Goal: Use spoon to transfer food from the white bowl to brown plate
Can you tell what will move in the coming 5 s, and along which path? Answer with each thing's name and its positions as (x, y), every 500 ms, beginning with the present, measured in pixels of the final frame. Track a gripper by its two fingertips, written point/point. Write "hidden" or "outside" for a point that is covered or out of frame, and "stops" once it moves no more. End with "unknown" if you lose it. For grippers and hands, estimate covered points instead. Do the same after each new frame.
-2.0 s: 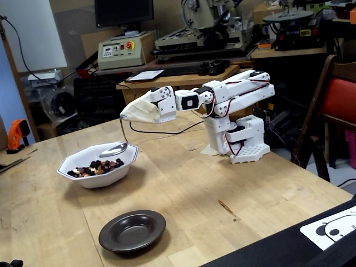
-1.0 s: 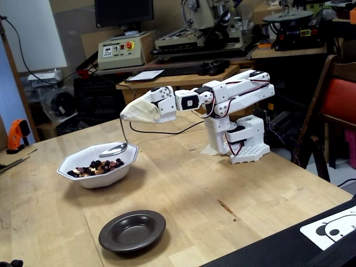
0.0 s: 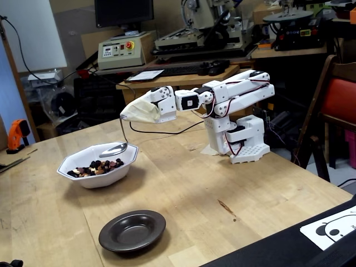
bent metal spoon: (117, 144) (117, 144) (117, 144) (117, 144) (117, 144) (117, 144) (118, 148) (106, 136) (99, 134) (94, 136) (88, 140)
white taped gripper: (121, 115)/(122, 118) (121, 115)/(122, 118) (121, 115)/(122, 118) (121, 115)/(122, 118) (121, 115)/(122, 118) (121, 115)/(122, 118) (118, 118)/(120, 122) (107, 105)/(108, 109) (103, 103)/(105, 107) (101, 106)/(102, 110) (97, 111)/(98, 115)

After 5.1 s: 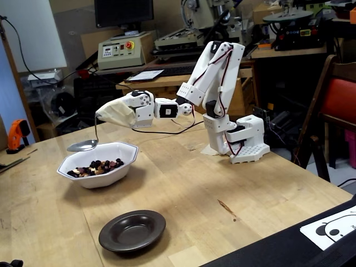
bent metal spoon: (87, 140) (86, 128) (111, 145) (108, 146) (105, 147) (102, 147) (102, 144) (107, 150) (108, 156) (108, 161) (109, 166)
white taped gripper: (96, 112)/(97, 116) (93, 103)/(95, 107) (112, 125)/(113, 129) (109, 126)/(110, 130) (106, 128)/(107, 132) (102, 130)/(104, 133) (102, 130)/(103, 133) (107, 136)/(108, 139) (108, 142)/(109, 145) (108, 148)/(110, 152) (109, 155)/(111, 158)

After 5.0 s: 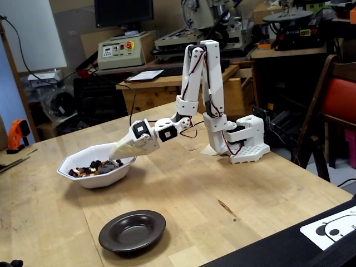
bent metal spoon: (109, 166) (109, 168) (109, 169) (105, 170) (98, 170) (96, 170) (92, 166) (88, 159) (88, 158) (88, 157) (86, 148)
portion of nuts and dried fruit: (99, 171) (100, 172) (100, 172) (99, 172) (93, 172) (92, 172) (89, 169) (85, 164) (85, 163) (85, 163) (82, 154)
white taped gripper: (109, 155)/(111, 158) (109, 154)/(110, 158) (108, 154)/(109, 157) (105, 152)/(106, 155) (97, 148)/(98, 152) (95, 147)/(96, 151) (93, 143)/(94, 146) (90, 135)/(92, 138) (90, 132)/(91, 136) (90, 131)/(91, 135) (89, 121)/(90, 125)

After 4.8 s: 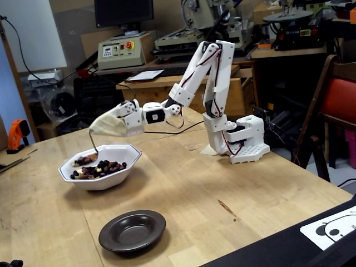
bent metal spoon: (88, 154) (82, 140) (85, 147) (91, 155) (106, 163) (118, 167) (126, 174) (136, 185) (141, 190) (141, 190) (140, 197)
portion of nuts and dried fruit: (85, 160) (78, 145) (81, 153) (87, 161) (102, 169) (114, 174) (122, 181) (133, 192) (138, 197) (138, 197) (137, 205)
white taped gripper: (90, 127)/(91, 131) (87, 112)/(88, 116) (91, 118)/(92, 122) (97, 124)/(98, 128) (111, 129)/(112, 133) (123, 132)/(125, 135) (131, 138)/(132, 142) (138, 150)/(139, 154) (142, 155)/(143, 159) (142, 155)/(143, 159) (140, 163)/(141, 167)

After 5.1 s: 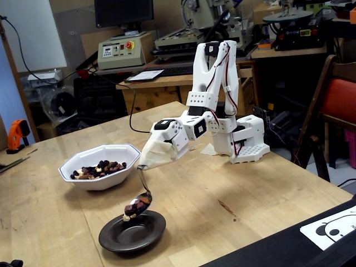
bent metal spoon: (140, 199) (137, 201) (134, 202) (124, 196) (121, 194) (112, 180) (103, 167) (108, 161) (117, 158) stops
portion of nuts and dried fruit: (137, 207) (134, 209) (131, 211) (132, 233) stops
white taped gripper: (139, 165)/(141, 169) (139, 169)/(141, 172) (139, 172)/(141, 175) (137, 171)/(139, 174) (136, 171)/(138, 174) (124, 154)/(126, 157) (112, 137)/(113, 141) (113, 131)/(114, 135) (121, 127)/(122, 131) (119, 126)/(120, 130) (116, 129)/(117, 133)

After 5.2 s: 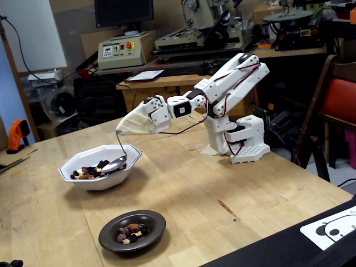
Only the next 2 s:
bent metal spoon: (117, 159) (118, 159) (114, 146) (113, 142) (117, 149)
white taped gripper: (117, 130)/(118, 134) (118, 131)/(119, 135) (118, 117)/(119, 121) (118, 112)/(119, 116) (119, 119)/(121, 123)

